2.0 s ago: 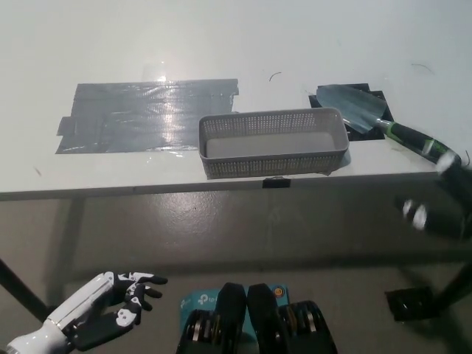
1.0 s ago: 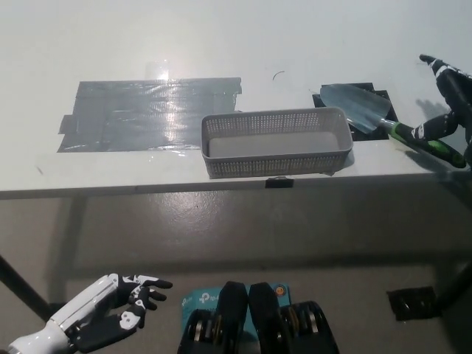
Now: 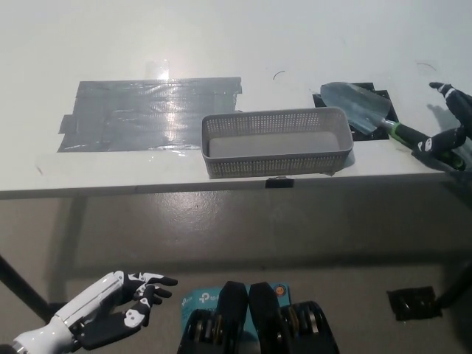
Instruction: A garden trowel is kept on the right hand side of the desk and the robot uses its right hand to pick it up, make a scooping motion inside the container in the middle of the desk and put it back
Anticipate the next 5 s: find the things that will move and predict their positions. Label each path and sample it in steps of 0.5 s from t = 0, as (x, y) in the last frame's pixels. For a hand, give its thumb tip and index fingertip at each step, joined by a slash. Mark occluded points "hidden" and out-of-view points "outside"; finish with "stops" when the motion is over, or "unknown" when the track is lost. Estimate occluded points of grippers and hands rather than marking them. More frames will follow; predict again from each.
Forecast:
garden trowel with green and black handle: (385, 122) (383, 123) (386, 119) (387, 119) (384, 119) (385, 118) (382, 117) (379, 117) (381, 120) (378, 119) (370, 122)
left robot hand: (151, 287)/(177, 282) (152, 286)/(179, 284) (154, 283)/(181, 281) (157, 278)/(183, 276) (163, 278)/(190, 278) (166, 279)/(192, 280) (167, 280)/(194, 281) (168, 280)/(195, 284) (169, 282)/(196, 287) stops
right robot hand: (417, 148)/(430, 84) (424, 151)/(436, 106) (422, 147)/(419, 108) (422, 138)/(410, 96) (413, 142)/(396, 108) (412, 139)/(397, 103) (406, 139)/(395, 108) (400, 141)/(392, 115) (400, 145)/(392, 119) (397, 148)/(388, 121) (391, 149)/(384, 123)

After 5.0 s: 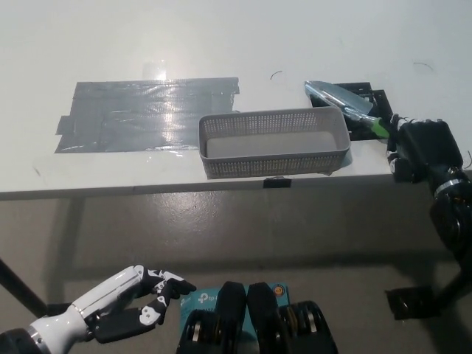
garden trowel with green and black handle: (370, 122) (405, 80) (407, 48) (412, 56) (414, 79) (391, 108) (388, 114) (374, 106) (374, 96) (379, 97) (381, 107)
right robot hand: (391, 149)/(384, 123) (424, 111)/(415, 80) (435, 79)/(424, 49) (452, 78)/(431, 51) (462, 92)/(435, 70) (436, 113)/(406, 93) (432, 117)/(402, 101) (415, 105)/(387, 93) (415, 95)/(385, 80) (417, 99)/(389, 83) (418, 108)/(392, 93)

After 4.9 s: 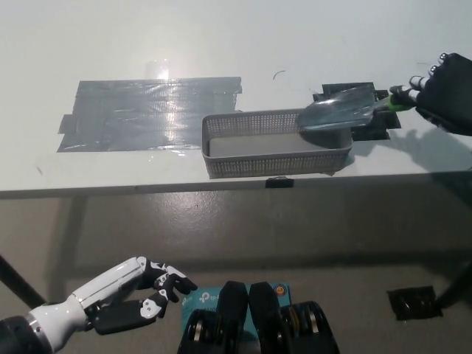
garden trowel with green and black handle: (381, 105) (385, 115) (374, 128) (329, 133) (297, 136) (315, 118) (359, 60) (403, 56) (389, 115) (374, 119) (374, 120)
left robot hand: (172, 277)/(197, 288) (175, 273)/(199, 285) (177, 269)/(201, 280) (181, 273)/(206, 285) (185, 277)/(208, 290) (185, 280)/(208, 293) (182, 288)/(205, 301) (174, 295)/(198, 306) (172, 294)/(196, 305) (172, 295)/(197, 307) (171, 299)/(195, 311)
right robot hand: (417, 106)/(391, 91) (420, 116)/(396, 101) (411, 128)/(388, 113) (364, 135)/(341, 121) (330, 137)/(307, 124) (353, 135)/(329, 110) (395, 89)/(375, 57) (432, 80)/(420, 54) (410, 136)/(402, 111) (398, 153)/(388, 113) (411, 176)/(403, 114)

